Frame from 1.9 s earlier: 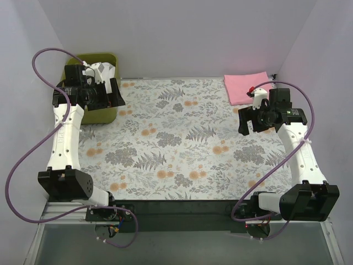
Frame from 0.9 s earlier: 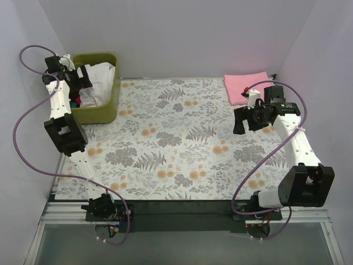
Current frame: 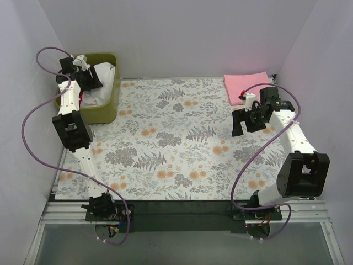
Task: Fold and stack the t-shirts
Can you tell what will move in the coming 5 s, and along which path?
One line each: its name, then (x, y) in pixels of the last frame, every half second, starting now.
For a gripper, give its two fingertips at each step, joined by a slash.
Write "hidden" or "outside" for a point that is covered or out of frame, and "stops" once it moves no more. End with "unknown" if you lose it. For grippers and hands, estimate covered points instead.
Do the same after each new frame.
white t-shirt: (98, 84) (97, 83) (81, 49) (144, 57) (189, 125) (193, 143) (193, 144) (184, 138) (179, 134) (179, 134) (186, 116)
robot's left gripper: (94, 88)/(103, 85) (88, 72)/(90, 72) (67, 25)/(69, 25) (131, 18)/(132, 18) (139, 88)/(150, 89) (150, 143)/(160, 148) (150, 154)/(154, 155) (129, 123)/(141, 125) (127, 148)/(140, 153) (127, 151)/(138, 156) (132, 103)/(133, 103)
robot's right gripper: (233, 135)/(248, 131) (233, 134)/(247, 130) (232, 133)/(247, 129) (232, 133)/(247, 128) (238, 132)/(252, 128) (241, 141)/(252, 137) (239, 145)/(245, 143) (241, 141)/(243, 140) (227, 145)/(235, 142) (224, 146)/(225, 145) (238, 95)/(238, 95)

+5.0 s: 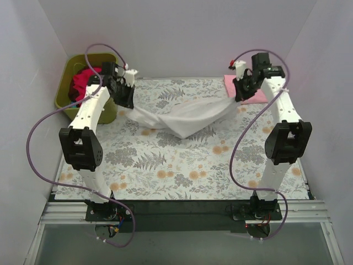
white t-shirt: (185, 116) (189, 114) (193, 146) (192, 156) (191, 158) (191, 158) (191, 158) (191, 158) (190, 158) (184, 156) (172, 153)
robot's left gripper: (133, 108)/(134, 108) (121, 96)/(122, 96) (120, 161)/(121, 162) (120, 148)/(127, 160) (151, 129)/(159, 136) (194, 118)/(202, 121) (211, 120)/(219, 124) (220, 122)/(226, 129) (218, 125)/(218, 126) (173, 103)/(174, 103) (131, 118)/(132, 118)
robot's right gripper: (236, 101)/(236, 101) (255, 99)/(255, 99) (247, 164)/(247, 163) (243, 144)/(246, 140) (233, 128)/(238, 125) (247, 132)/(251, 131) (251, 133)/(254, 133) (255, 135)/(258, 134) (254, 136)/(258, 135) (255, 136)/(258, 135) (248, 127)/(252, 126)

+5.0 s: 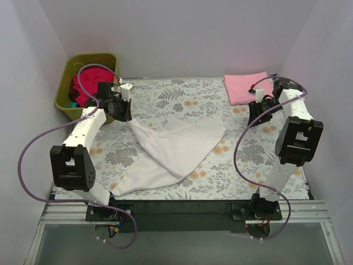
white t-shirt: (172, 153) (172, 153) (172, 153) (173, 141) (176, 120) (184, 95) (190, 106) (188, 141) (186, 146) (185, 148) (186, 154)
robot's left gripper: (131, 118)/(132, 119) (133, 121)/(134, 121) (134, 121)/(135, 121) (134, 121)/(135, 121) (129, 88)/(130, 89) (106, 65)/(107, 65) (64, 66)/(66, 66) (114, 79)/(115, 79) (134, 104)/(135, 104) (136, 106)/(137, 106) (140, 130)/(141, 130)
robot's right gripper: (248, 127)/(252, 126) (221, 117)/(227, 115) (217, 118)/(223, 116) (217, 117)/(217, 117) (236, 88)/(236, 88) (262, 62)/(262, 62) (299, 59)/(299, 59) (249, 80)/(249, 80) (233, 100)/(233, 100) (235, 98)/(235, 98) (239, 107)/(239, 107)

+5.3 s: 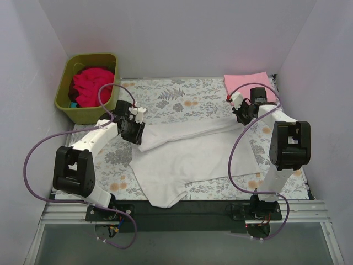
robot's left gripper: (136, 141)/(140, 143) (133, 123)/(139, 124) (131, 130)/(138, 131) (134, 134)/(135, 134) (134, 135)/(135, 135) (134, 130)/(140, 131) (142, 150)/(148, 151) (143, 154)/(149, 156) (140, 154)/(147, 157) (144, 153)/(145, 153) (140, 114)/(141, 114)
robot's right gripper: (239, 121)/(239, 121) (236, 118)/(239, 114) (235, 123)/(237, 121) (238, 130)/(239, 129) (247, 133)/(249, 130) (239, 133)/(242, 128) (235, 136)/(239, 130) (238, 140)/(241, 134) (240, 138)/(242, 134) (241, 135)/(241, 135) (240, 106)/(240, 106)

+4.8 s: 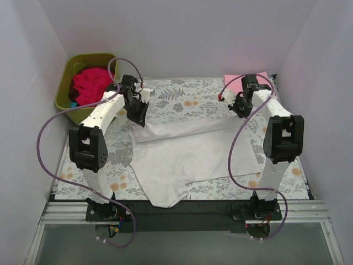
white t-shirt: (187, 156) (188, 148) (188, 148) (188, 153) (188, 155) (188, 155) (188, 155) (184, 143) (183, 139) stops
robot's left gripper: (143, 126)/(144, 126) (137, 103)/(138, 104) (137, 104)/(138, 105) (145, 145)/(146, 146) (147, 148)/(148, 149) (146, 143)/(150, 146) (142, 141)/(146, 142) (141, 120)/(145, 121) (137, 118)/(147, 121) (136, 170)/(141, 178) (138, 173)/(142, 181)
robot's right gripper: (240, 117)/(240, 117) (239, 101)/(239, 101) (238, 105)/(238, 105) (238, 117)/(238, 117) (240, 119)/(240, 119) (243, 115)/(244, 112) (233, 123)/(234, 122) (233, 120)/(236, 116) (234, 117)/(239, 110) (233, 166)/(234, 161) (237, 170)/(239, 166)

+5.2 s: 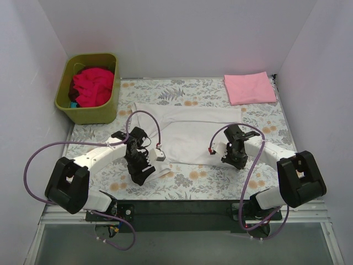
white t-shirt: (183, 139) (183, 139) (184, 138) (186, 135) (186, 132) (186, 129) (186, 128) (186, 128) (186, 128) (187, 129) (189, 132)
robot's left gripper: (139, 175)/(142, 185) (140, 180)/(140, 183) (140, 174)/(141, 175) (145, 144)/(146, 145) (145, 127)/(145, 128) (143, 116)/(144, 117) (143, 115)/(144, 116) (143, 115)/(143, 116) (136, 110)/(142, 116) (139, 134)/(146, 136) (137, 131)/(144, 133)
robot's right gripper: (239, 168)/(239, 167) (240, 165)/(240, 165) (241, 165)/(241, 165) (242, 156)/(242, 156) (243, 145)/(243, 145) (242, 136)/(242, 136) (240, 132)/(240, 132) (239, 130)/(239, 130) (239, 117)/(240, 115) (230, 113)/(230, 112) (235, 133)/(235, 132)

